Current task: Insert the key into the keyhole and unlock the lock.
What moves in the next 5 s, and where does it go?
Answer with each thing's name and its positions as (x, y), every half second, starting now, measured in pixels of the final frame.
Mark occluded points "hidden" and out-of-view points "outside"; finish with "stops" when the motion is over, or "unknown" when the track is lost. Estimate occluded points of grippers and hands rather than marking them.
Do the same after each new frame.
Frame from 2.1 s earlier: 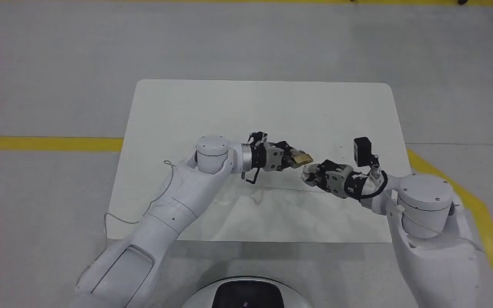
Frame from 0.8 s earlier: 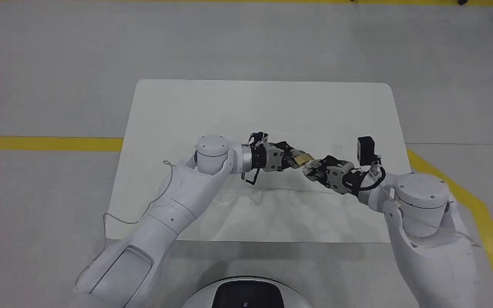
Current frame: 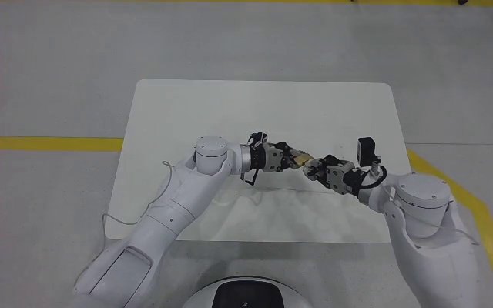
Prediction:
brass padlock: (301, 157) (300, 158) (300, 158) (300, 157) (300, 156) (298, 154) (296, 152) (295, 148) (295, 147) (292, 143) (289, 136)
small silver key: (307, 163) (306, 163) (306, 163) (307, 162) (306, 162) (304, 159) (302, 157) (301, 153) (300, 151) (299, 144) (297, 139)
robot's left gripper: (299, 157) (299, 157) (298, 157) (298, 156) (297, 155) (296, 156) (291, 153) (290, 145) (295, 148) (295, 148) (288, 138)
robot's right gripper: (311, 164) (311, 164) (310, 165) (312, 166) (311, 167) (309, 164) (310, 163) (329, 143) (309, 147) (309, 142) (317, 141)

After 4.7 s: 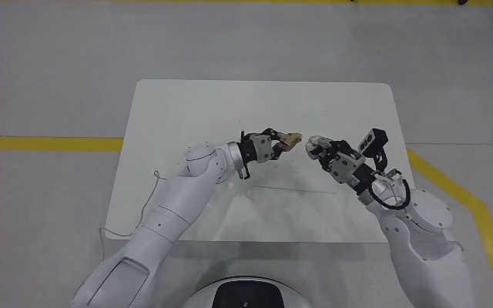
brass padlock: (290, 139) (288, 134) (287, 130) (291, 130) (292, 127) (293, 124) (294, 122) (294, 120) (285, 119) (272, 140) (276, 155)
small silver key: (297, 139) (296, 138) (296, 137) (299, 137) (301, 134) (303, 132) (304, 130) (304, 129) (295, 126) (281, 148) (282, 164)
robot's left gripper: (290, 139) (285, 131) (283, 127) (288, 127) (289, 125) (289, 121) (289, 119) (284, 119) (279, 116) (263, 132) (269, 149)
robot's right gripper: (317, 141) (325, 142) (313, 145) (308, 141) (309, 136) (310, 135) (311, 132) (310, 132) (309, 128) (322, 122) (358, 109)

